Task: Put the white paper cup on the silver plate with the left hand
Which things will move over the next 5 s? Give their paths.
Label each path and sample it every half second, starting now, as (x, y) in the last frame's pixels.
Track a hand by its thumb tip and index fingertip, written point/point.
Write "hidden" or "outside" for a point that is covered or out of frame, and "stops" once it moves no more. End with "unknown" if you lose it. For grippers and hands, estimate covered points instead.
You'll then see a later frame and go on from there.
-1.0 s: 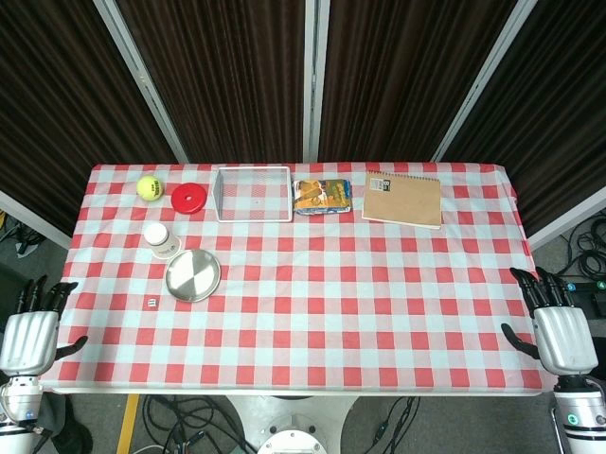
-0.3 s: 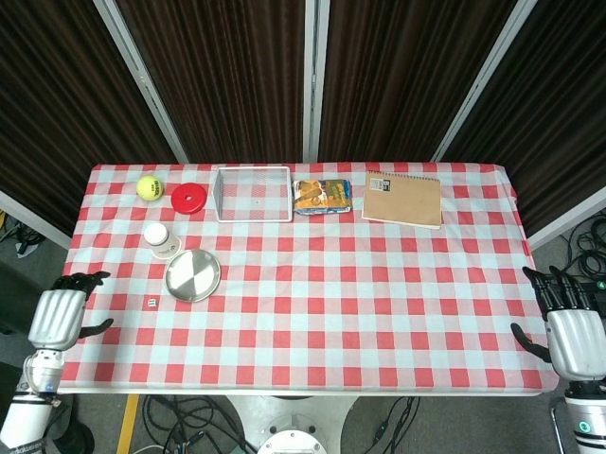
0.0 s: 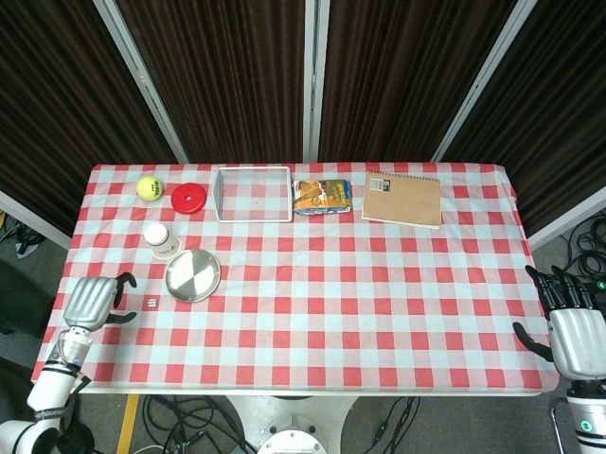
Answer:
small white die: (151, 303) (151, 303) (152, 302) (181, 280) (190, 281) (187, 284) (187, 284) (187, 284) (187, 284) (187, 284) hidden
white paper cup: (162, 241) (162, 241) (162, 241) (162, 241) (162, 241) (162, 241) (162, 241) (163, 240) (173, 249) (187, 267) (186, 270)
left robot hand: (135, 314)/(134, 286) (153, 306)/(153, 294) (153, 306)/(154, 297) (181, 285)/(183, 274) (180, 280)/(181, 258) (146, 261)/(139, 231) (155, 253)/(143, 219) (166, 247)/(155, 219) (173, 255)/(166, 230) (186, 275)/(183, 248) (186, 278)/(183, 253)
right robot hand: (515, 323)/(526, 266) (513, 323)/(523, 266) (513, 323)/(524, 267) (517, 324)/(528, 268) (524, 326)/(538, 269) (528, 324)/(541, 269) (527, 325)/(541, 270) (524, 326)/(536, 271) (520, 325)/(530, 270) stops

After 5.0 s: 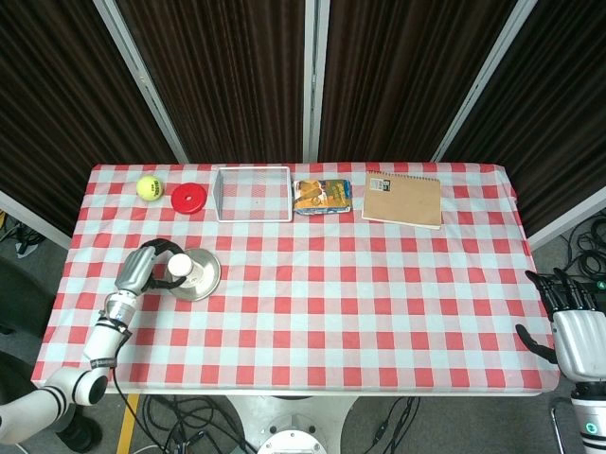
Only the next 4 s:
white paper cup: (186, 270) (193, 270) (185, 264) (194, 275) (188, 268) (185, 264) (197, 277) (192, 257) (185, 233)
left robot hand: (186, 278)/(183, 253) (192, 277)/(190, 251) (184, 271)/(181, 246) (195, 286)/(194, 259) (188, 274)/(187, 249) (184, 271)/(181, 246) (197, 287)/(197, 260) (190, 265)/(187, 239) (186, 239)/(180, 214)

